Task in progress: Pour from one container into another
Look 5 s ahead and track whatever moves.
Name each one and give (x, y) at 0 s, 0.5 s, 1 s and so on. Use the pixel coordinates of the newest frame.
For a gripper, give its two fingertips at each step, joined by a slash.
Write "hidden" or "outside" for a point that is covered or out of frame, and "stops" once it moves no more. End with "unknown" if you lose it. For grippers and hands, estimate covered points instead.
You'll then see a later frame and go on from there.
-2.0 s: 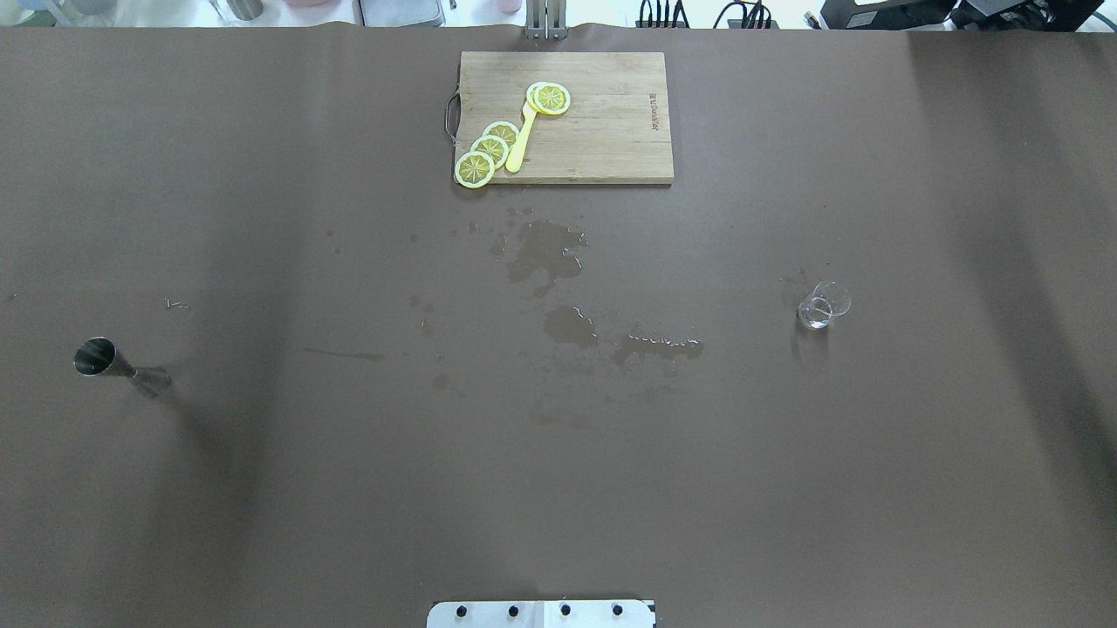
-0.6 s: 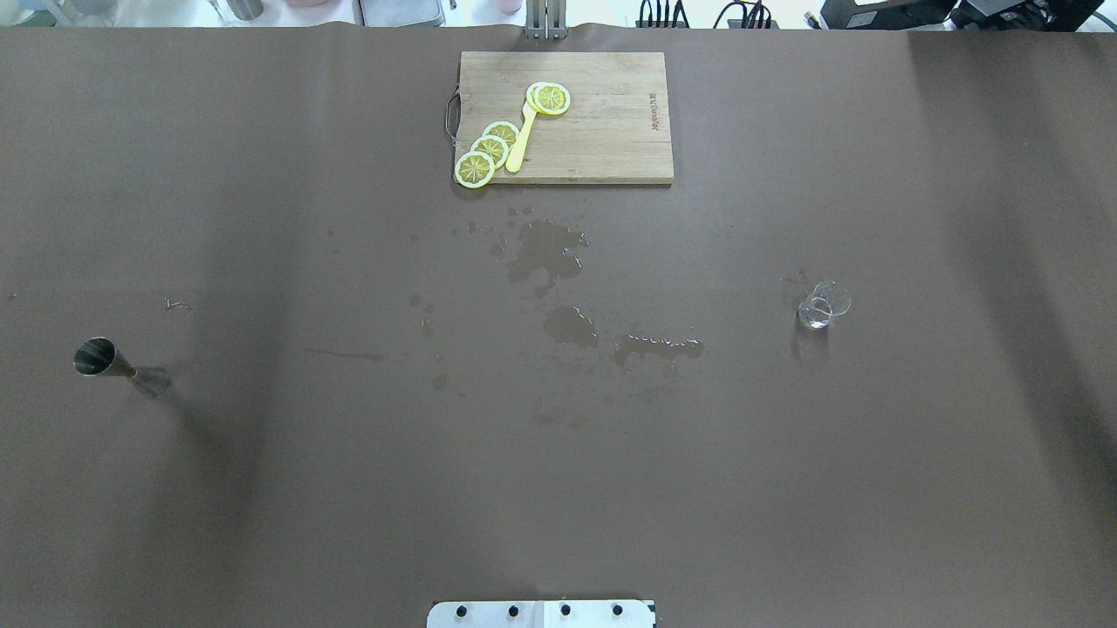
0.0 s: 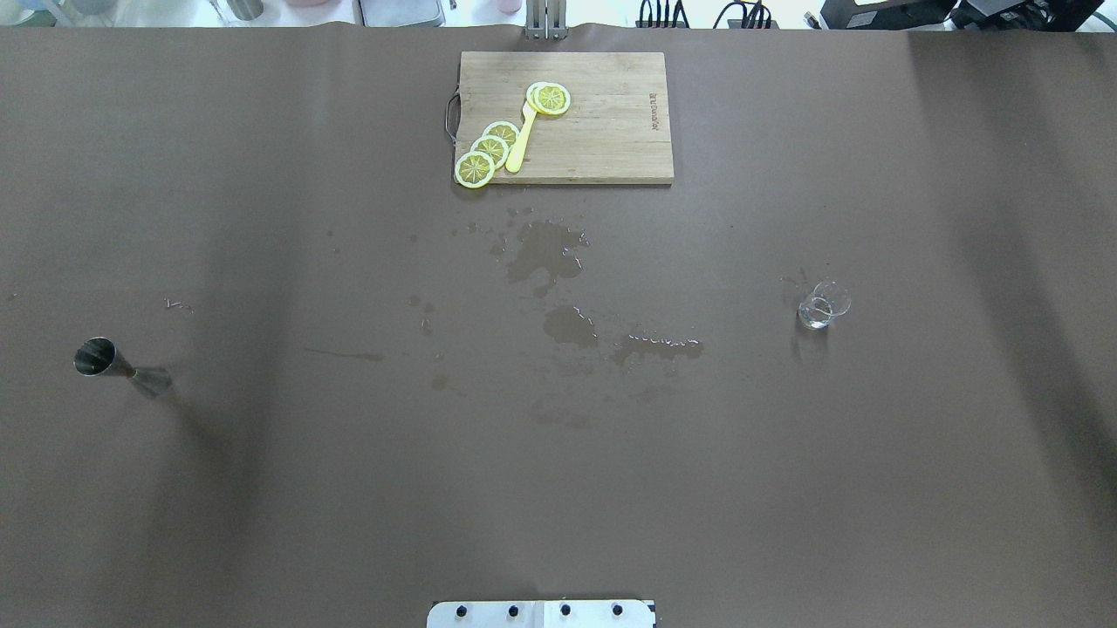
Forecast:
robot's right gripper: outside outside outside outside outside outside outside outside (1086, 157)/outside (1019, 139)/(1050, 100) (938, 191)/(958, 139)

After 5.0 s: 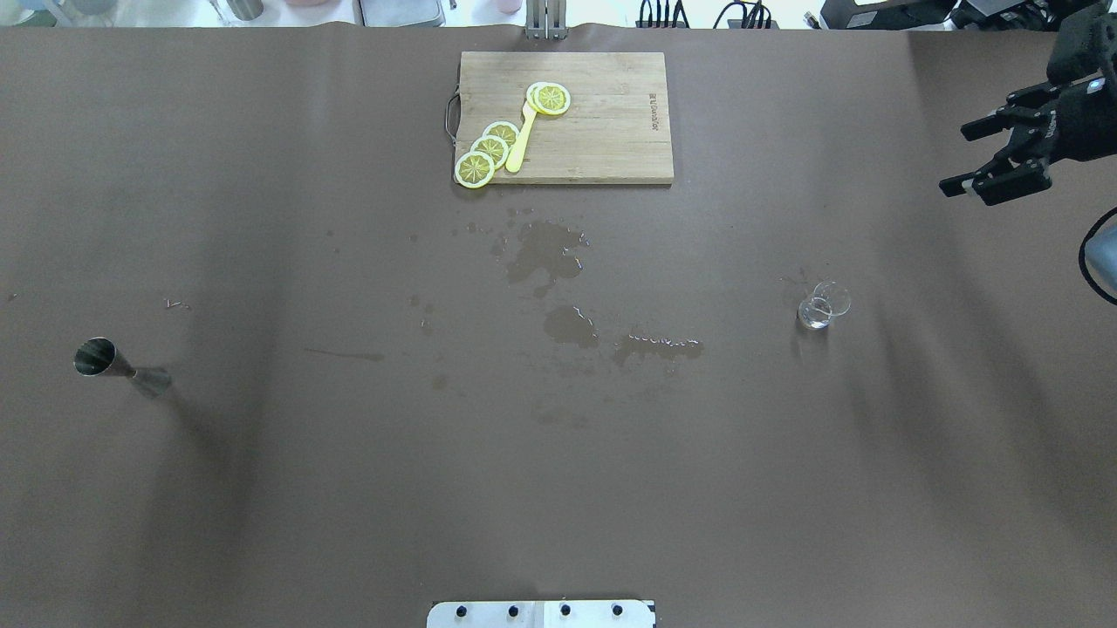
robot's left gripper: outside outside outside outside outside outside outside/(2, 260) outside/(47, 327) outside/(34, 377) outside/(26, 401) outside/(10, 418)
robot's right gripper: (941, 189)/(961, 138) (901, 251)/(905, 192) (910, 295)/(905, 231) (890, 317)/(884, 254) (882, 336)/(871, 274) (870, 341)/(857, 281) (848, 322)/(837, 264) (839, 324)/(827, 266) (835, 328)/(823, 270) (830, 332)/(817, 276) (824, 330)/(814, 287)

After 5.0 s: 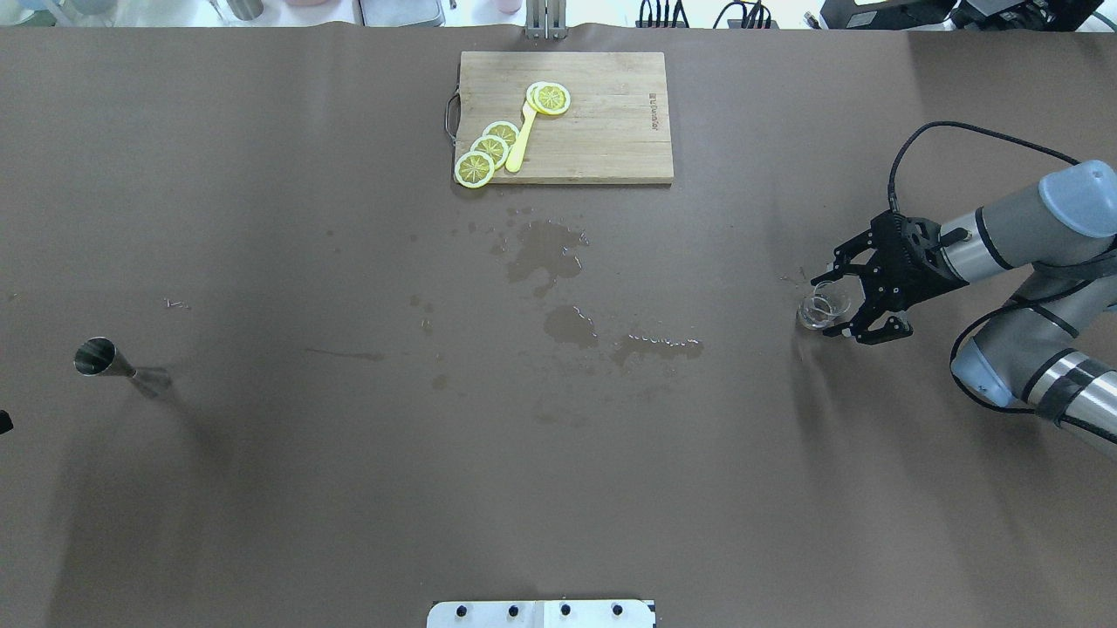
small clear glass cup: (824, 305) (825, 298) (837, 277) (866, 235) (873, 213) (860, 197) (861, 192) (867, 209) (860, 218) stops
robot's left gripper: outside/(11, 418) outside/(4, 427) outside/(29, 434) outside/(49, 432) (23, 404)/(79, 431) (66, 421)/(111, 443) (67, 429)/(119, 447) (83, 434)/(139, 447) (101, 404)/(160, 409) (100, 370)/(152, 370) (95, 361)/(145, 360)
robot's right gripper: (824, 331)/(814, 287) (824, 317)/(818, 287) (837, 292)/(832, 261) (867, 246)/(864, 214) (867, 234)/(864, 201) (849, 217)/(848, 182) (852, 217)/(851, 181) (858, 234)/(858, 197) (847, 245)/(848, 208) stops

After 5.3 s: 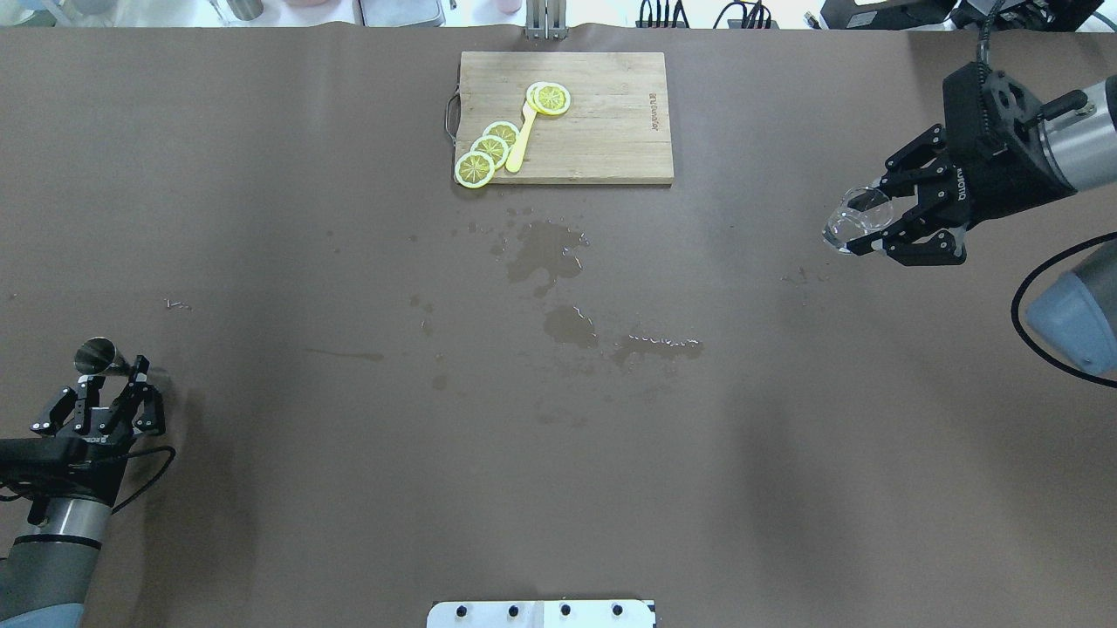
small clear glass cup: (859, 222) (872, 212) (884, 205) (886, 208) (884, 205) (870, 186) (830, 163) (782, 147) (718, 131) (666, 113) hidden
steel double-cone jigger: (119, 365) (141, 352) (193, 334) (316, 299) (410, 259) (479, 217) (529, 185) (543, 181) (543, 181) (540, 183) (538, 172)
robot's left gripper: (107, 359)/(148, 358) (141, 348)/(157, 348) (201, 333)/(219, 334) (327, 290)/(344, 291) (409, 263)/(426, 266) (465, 215)/(482, 218) (524, 185)/(540, 191) (534, 184)/(551, 190) (534, 185)/(550, 190) (533, 188)/(549, 194) (531, 172)/(548, 178)
robot's right gripper: (849, 247)/(850, 210) (864, 240)/(864, 203) (876, 230)/(877, 191) (875, 236)/(876, 195) (873, 237)/(874, 195) (864, 217)/(866, 176) (821, 194)/(824, 151) (787, 180)/(787, 138) (721, 163)/(722, 122) (671, 142)/(672, 103) (644, 140)/(642, 102)

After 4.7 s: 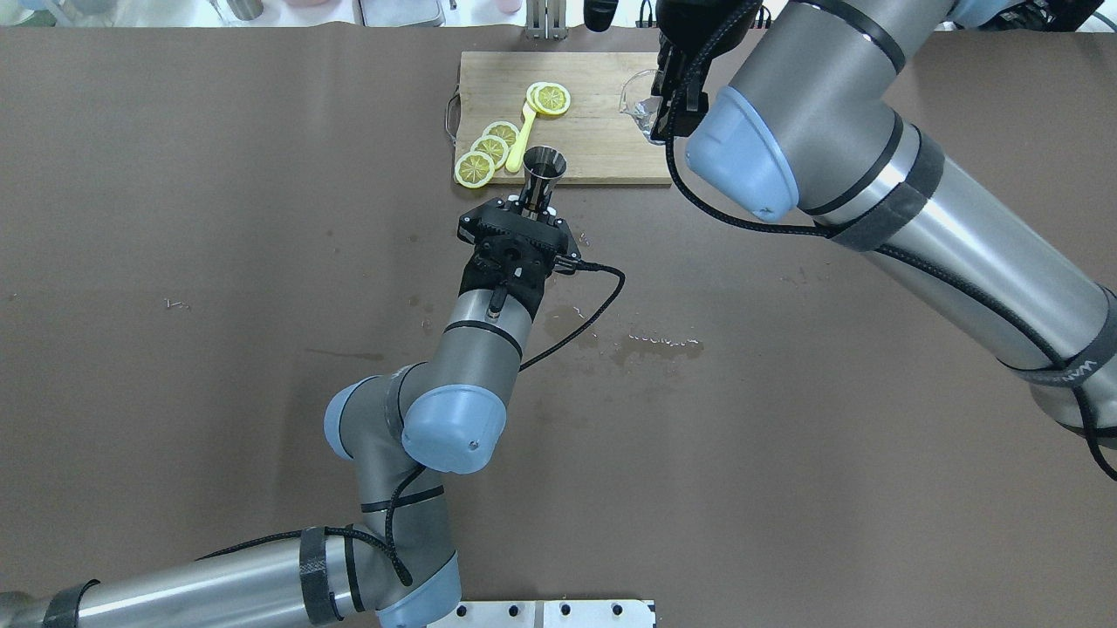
small clear glass cup: (648, 105) hidden hidden hidden hidden hidden hidden hidden hidden hidden (585, 111)
steel double-cone jigger: (539, 183) (537, 164) (536, 150) (536, 150) (533, 149) (531, 148) hidden hidden hidden hidden hidden
robot's left gripper: (532, 186)/(548, 191) (530, 159)/(546, 166) (527, 153)/(543, 159) (526, 152)/(542, 159) (525, 150)/(541, 157) (522, 148)/(539, 154) (522, 149)/(538, 155) (518, 152)/(534, 158) stops
robot's right gripper: (660, 138)/(659, 100) (637, 142)/(634, 105) (632, 145)/(628, 108) (611, 128)/(607, 93) (602, 124)/(599, 90) (605, 121)/(601, 88) (599, 125)/(595, 92) (588, 136)/(584, 104) (588, 141)/(584, 109) (585, 138)/(581, 107) (587, 129)/(583, 98)

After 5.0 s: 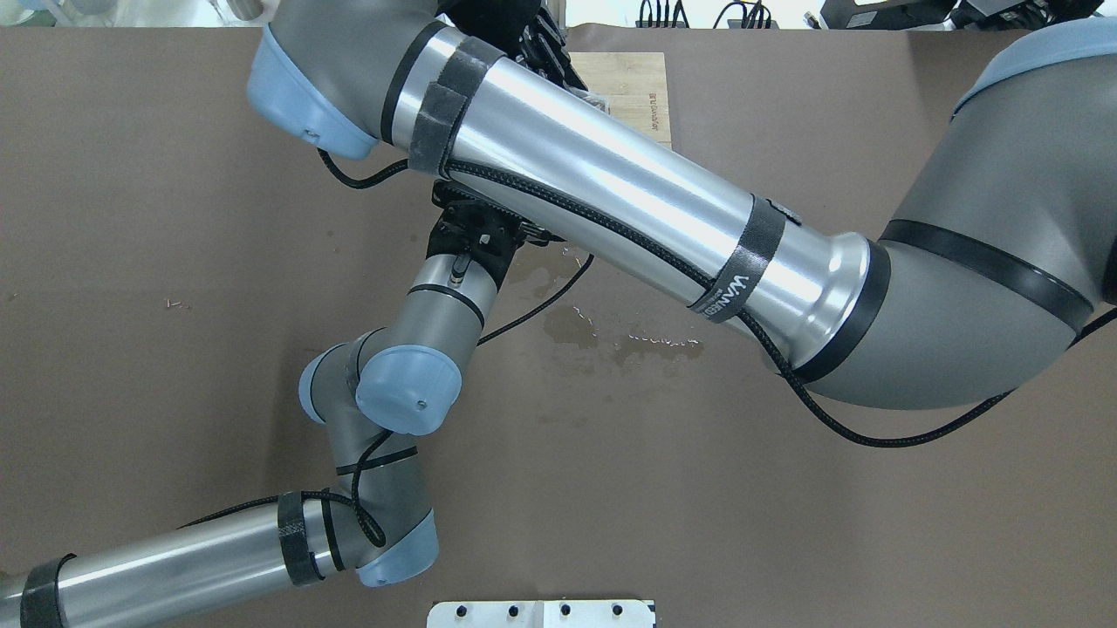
small clear glass cup: (585, 112) (588, 104) (574, 112) (557, 118) (555, 121) (552, 102) hidden hidden hidden hidden (733, 83)
robot's right gripper: (587, 129)/(583, 99) (591, 124)/(587, 94) (578, 133)/(574, 102) (559, 139)/(554, 107) (561, 141)/(556, 109) (553, 125)/(548, 93) (556, 92)/(552, 60) (553, 70)/(550, 36) (585, 43)/(583, 8) (665, 54)/(664, 18) (734, 113)/(737, 76)

